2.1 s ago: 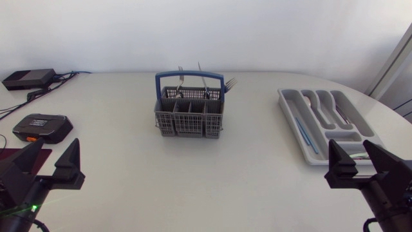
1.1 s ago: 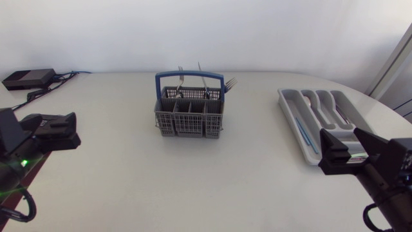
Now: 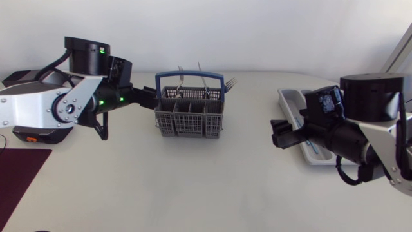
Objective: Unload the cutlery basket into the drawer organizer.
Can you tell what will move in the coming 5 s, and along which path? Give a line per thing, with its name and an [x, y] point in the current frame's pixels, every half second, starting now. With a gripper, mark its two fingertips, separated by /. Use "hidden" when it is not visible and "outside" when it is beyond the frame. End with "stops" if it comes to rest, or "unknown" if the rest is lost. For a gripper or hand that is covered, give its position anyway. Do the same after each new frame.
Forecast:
gray cutlery basket with blue handle: [190, 110] [190, 110] [188, 116] [188, 126] [190, 144] [191, 151] [193, 150] [194, 149] [207, 148] [220, 150] [223, 153]
silver fork: [179, 90] [179, 90] [179, 94] [181, 102] [186, 115] [189, 120] [189, 119] [189, 119] [191, 121] [194, 125] [195, 129]
silver table knife: [206, 89] [206, 89] [207, 96] [210, 105] [215, 119] [218, 124] [219, 123] [220, 122] [222, 119] [225, 117] [226, 121]
robot's left gripper: [133, 86]/[159, 93] [150, 83]/[167, 88] [162, 85]/[166, 87] [164, 101]/[166, 102] [152, 110]/[167, 122] [128, 107]/[141, 115] [150, 100]/[151, 101] [168, 102]/[169, 102] [167, 115]/[167, 115] [182, 137]/[182, 138] [170, 123]/[171, 123]
robot's right gripper: [269, 124]/[299, 113] [258, 127]/[286, 116] [257, 128]/[285, 117] [264, 124]/[293, 113] [270, 140]/[300, 126] [252, 166]/[271, 147] [235, 162]/[238, 158] [226, 151]/[228, 149] [245, 135]/[246, 133] [243, 129]/[245, 128] [258, 138]/[260, 137]

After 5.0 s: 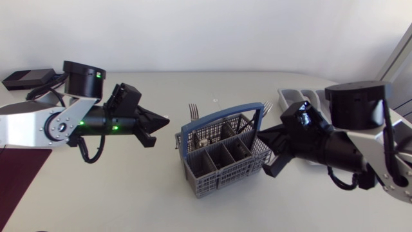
gray cutlery basket with blue handle: [223, 153] [223, 153] [219, 149] [216, 146] [218, 145] stops
silver fork: [195, 129] [195, 129] [190, 133] [188, 139] [190, 150] [191, 152] [192, 152] [193, 152] [198, 153] [210, 155] [221, 158]
silver table knife: [226, 121] [226, 121] [216, 116] [204, 115] [191, 120] [188, 121] [189, 122] [189, 123] [191, 126] [194, 131] [198, 136]
robot's left gripper: [170, 123]/[171, 123] [178, 118]/[179, 119] [186, 134]/[187, 134] [185, 149]/[185, 149] [183, 153]/[183, 153] [175, 114]/[175, 114] [181, 104]/[181, 104] [187, 109]/[187, 109] [187, 119]/[187, 119] [181, 134]/[181, 134] [183, 133]/[183, 133]
robot's right gripper: [258, 138]/[260, 137] [263, 164]/[265, 161] [257, 156]/[259, 154] [246, 136]/[248, 135] [241, 124]/[243, 123] [262, 152]/[264, 150] [252, 175]/[254, 172] [242, 178]/[243, 176] [252, 167]/[254, 165] [262, 157]/[264, 155] [264, 150]/[266, 148]

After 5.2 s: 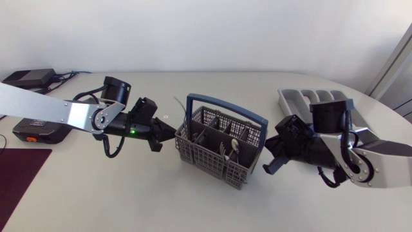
gray cutlery basket with blue handle: [219, 144] [207, 140] [209, 141] stops
silver fork: [226, 159] [223, 152] [227, 152] [229, 152] [230, 151] [230, 151] [230, 151] [230, 150] [234, 143] [242, 132] [253, 127]
silver table knife: [199, 139] [189, 140] [191, 146] [192, 147] [193, 146] [193, 146] [193, 146] [193, 146] [193, 146] [193, 146] hidden
robot's left gripper: [182, 137]/[182, 137] [168, 145]/[168, 145] [168, 150]/[168, 150] [172, 150]/[172, 150] [163, 139]/[165, 143] [164, 140]/[170, 153] [175, 145]/[184, 165] [178, 145]/[187, 166] [185, 145]/[194, 167] [195, 137]/[206, 159] [217, 127]/[229, 156]
robot's right gripper: [262, 145]/[263, 143] [245, 134]/[247, 133] [258, 144]/[260, 142] [250, 156]/[252, 155] [262, 151]/[270, 143] [249, 163]/[262, 148] [226, 154]/[238, 140] [225, 150]/[229, 145] [226, 145]/[226, 144] [237, 125]/[237, 125] [249, 125]/[249, 124]

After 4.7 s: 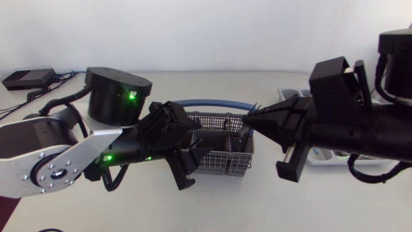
silver fork: [245, 127] [256, 129] [261, 132] [263, 131] [260, 129] [256, 128] [255, 128] [255, 128] [265, 126] [303, 110] [322, 100]
robot's left gripper: [202, 127]/[215, 152] [225, 136]/[235, 167] [239, 142]/[247, 168] [242, 150]/[245, 159] [245, 157]/[246, 158] [242, 154]/[242, 155] [242, 156]/[242, 156] [242, 155]/[242, 155] [235, 130]/[246, 159] [207, 97]/[225, 128] [186, 85]/[206, 114]
robot's right gripper: [243, 121]/[243, 121] [253, 126]/[253, 126] [260, 128]/[260, 128] [262, 127]/[262, 126] [262, 127]/[264, 123] [256, 146]/[272, 122] [238, 141]/[250, 126] [237, 137]/[239, 135] [243, 138]/[243, 138] [290, 116]/[290, 116] [321, 104]/[321, 104]

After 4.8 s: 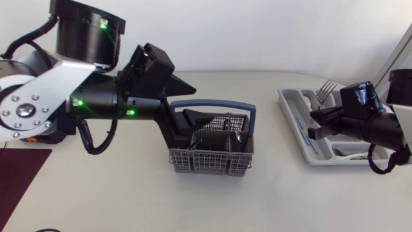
silver fork: [318, 106] [329, 90] [334, 93] [335, 98] [333, 102] [328, 108] [326, 112] [326, 112] [326, 112] hidden hidden
robot's left gripper: [195, 91]/[214, 121] [179, 82]/[200, 110] [175, 88]/[195, 116] [177, 89]/[198, 118] [180, 92]/[201, 121] [181, 94]/[202, 123] [176, 88]/[198, 117] [156, 85]/[179, 113] [159, 128]/[176, 160] [181, 134]/[196, 162] [189, 134]/[200, 150]
robot's right gripper: [311, 114]/[311, 114] [327, 97]/[327, 97] [335, 94]/[335, 94] [338, 106]/[338, 106] [333, 102]/[333, 102] [327, 111]/[328, 111] [328, 97]/[346, 97] [320, 92]/[344, 90] [297, 112]/[321, 106] [283, 122]/[307, 115] [282, 125]/[307, 118]

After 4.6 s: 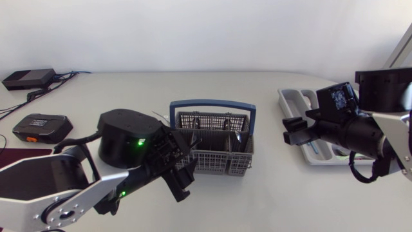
silver table knife: [193, 146] [192, 145] [190, 145] [188, 140] [184, 130] [180, 120] [183, 116] [193, 122] [195, 127] [192, 128] [241, 102]
robot's left gripper: [183, 134]/[198, 160] [190, 135]/[199, 148] [195, 142]/[196, 143] [189, 134]/[189, 134] [178, 116]/[178, 116] [179, 102]/[179, 102] [193, 114]/[193, 114] [202, 122]/[203, 122] [202, 121]/[202, 121] [201, 118]/[204, 123] [183, 86]/[195, 100]
robot's right gripper: [282, 123]/[306, 115] [282, 125]/[307, 118] [276, 127]/[300, 118] [270, 129]/[294, 119] [257, 136]/[279, 124] [231, 136]/[250, 120] [209, 166]/[223, 144] [203, 170]/[212, 153] [202, 168]/[204, 164] [202, 170]/[202, 169] [235, 145]/[236, 144]

